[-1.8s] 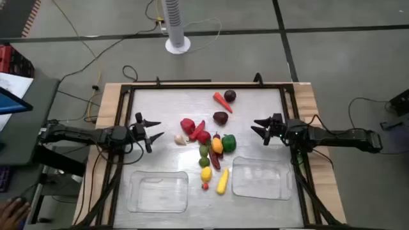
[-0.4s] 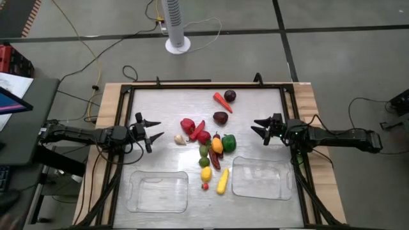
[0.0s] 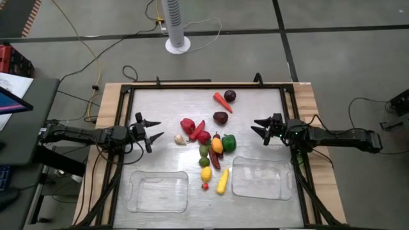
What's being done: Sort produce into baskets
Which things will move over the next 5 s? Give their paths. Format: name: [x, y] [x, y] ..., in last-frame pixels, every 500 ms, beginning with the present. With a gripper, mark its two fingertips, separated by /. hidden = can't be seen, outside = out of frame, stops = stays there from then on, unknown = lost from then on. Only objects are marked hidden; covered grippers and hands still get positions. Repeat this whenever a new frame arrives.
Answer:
orange mango: [217, 145] [217, 145] [217, 145] [217, 145] [217, 145] [217, 145] [217, 145] [217, 145] [217, 145] [217, 143] [233, 153]
robot's left gripper: [161, 124]/[164, 133] [161, 124]/[164, 133] [161, 124]/[164, 133] [161, 125]/[164, 133] [160, 121]/[163, 128] [156, 115]/[158, 123] [159, 114]/[162, 122] [158, 111]/[163, 123] [160, 114]/[164, 126] stops
robot's right gripper: [251, 126]/[254, 121] [251, 126]/[254, 121] [251, 126]/[254, 121] [251, 126]/[254, 121] [251, 125]/[254, 120] [246, 129]/[248, 122] [226, 137]/[227, 126] [213, 149]/[215, 134] [217, 151]/[219, 137] [216, 148]/[217, 138] [240, 161]/[240, 150]

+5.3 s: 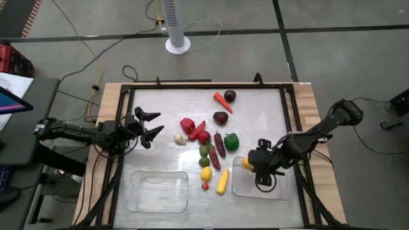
orange mango: [249, 164] [248, 186] [245, 189] stops
dark avocado: [220, 118] [220, 118] [220, 118] [220, 118] [221, 120] [231, 135] [246, 166] [247, 169] stops
robot's right gripper: [252, 172]/[253, 160] [246, 163]/[250, 147] [226, 133]/[230, 118] [219, 123]/[223, 110] [216, 125]/[219, 115] [230, 152]/[229, 139] [247, 174]/[246, 159] [240, 153]/[241, 138] [229, 145]/[232, 131] [230, 148]/[231, 134] [229, 142]/[230, 132]

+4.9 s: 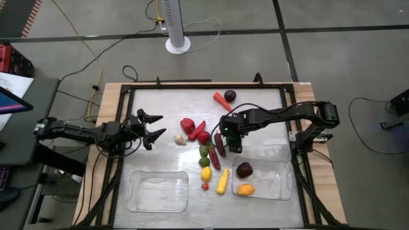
green bell pepper: [233, 141] hidden [236, 138] hidden hidden [224, 135] [220, 135] [217, 135] [219, 136] stops
red pomegranate: [203, 137] [203, 137] [203, 137] [203, 137] [203, 138] [203, 138] [195, 142] [187, 145] [188, 144] stops
dark purple chili pepper: [219, 144] [219, 144] [219, 144] [219, 144] [218, 144] [217, 145] [212, 146] [207, 146] stops
light green lime: [203, 151] [203, 151] [203, 151] [203, 151] [203, 151] [203, 151] [198, 154] [195, 157] stops
robot's right gripper: [229, 143]/[230, 132] [234, 140]/[234, 130] [246, 138]/[238, 126] [249, 136]/[236, 130] [243, 137]/[231, 133] [237, 139]/[226, 135] [225, 141]/[216, 137] [210, 145]/[204, 136] [219, 139]/[213, 124] [225, 139]/[217, 126] [224, 138]/[217, 128]

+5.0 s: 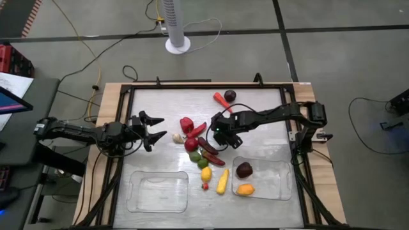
green bell pepper: [220, 136] [206, 152] [192, 169] [175, 178] [155, 183] [148, 186] stops
garlic bulb: [178, 138] [178, 138] [178, 138] [178, 138] [178, 138] [178, 138] [178, 138] [178, 138] hidden hidden [179, 189]
robot's left gripper: [164, 120]/[167, 131] [164, 120]/[167, 131] [164, 120]/[167, 131] [164, 119]/[167, 130] [164, 120]/[167, 131] [169, 127]/[171, 138] [178, 132]/[179, 143] [178, 133]/[178, 143] [179, 136]/[180, 142] [178, 148]/[178, 154] [175, 167]/[174, 177]
robot's right gripper: [224, 138]/[217, 128] [214, 142]/[206, 132] [196, 173]/[188, 161] [182, 187]/[174, 174] [186, 182]/[176, 165] [218, 145]/[216, 132] [230, 137]/[231, 124] stops

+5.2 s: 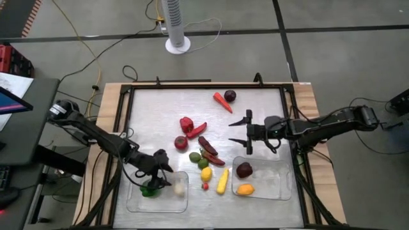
garlic bulb: [179, 189] [179, 196] stops
red pomegranate: [181, 142] [181, 142] [182, 143] [182, 144] [182, 143] [180, 142] [178, 142] hidden hidden [219, 158] [231, 163]
robot's left gripper: [173, 171]/[172, 184] [179, 139]/[182, 150] [181, 132]/[186, 147] [183, 134]/[186, 148] [187, 138]/[188, 145] [187, 134]/[190, 145] [178, 136]/[181, 150] [176, 138]/[177, 148] [189, 136]/[190, 146] [220, 141]/[219, 152] [249, 153]/[247, 165]
robot's right gripper: [228, 138]/[229, 125] [228, 137]/[228, 124] [228, 138]/[228, 125] [228, 138]/[228, 125] [228, 137]/[229, 124] [228, 137]/[229, 124] [228, 138]/[229, 125] [228, 138]/[228, 125] [230, 134]/[230, 121] [239, 122]/[241, 109] [254, 113]/[257, 100]

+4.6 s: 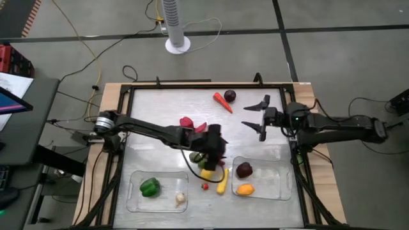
red pomegranate: [219, 158] [235, 164] [242, 173] [240, 182] stops
orange carrot: [222, 102] [222, 102] [222, 102] [222, 102] [222, 102] [222, 102] [222, 102] [221, 104] [218, 111] [211, 121] [191, 147]
robot's left gripper: [227, 143]/[226, 155] [251, 155]/[249, 167] [253, 153]/[249, 170] [228, 136]/[228, 151] [205, 125]/[208, 138] [190, 119]/[195, 132] [184, 115]/[190, 128] [184, 115]/[190, 128] [184, 115]/[190, 127] [181, 114]/[186, 127] [172, 104]/[178, 118]
robot's right gripper: [242, 121]/[244, 108] [255, 115]/[257, 102] [252, 117]/[254, 104] [240, 115]/[244, 104] [226, 114]/[231, 105] [225, 110]/[230, 103] [225, 109]/[231, 102] [228, 110]/[230, 107] [228, 111]/[229, 109] [220, 125]/[221, 123] [204, 148]/[203, 145]

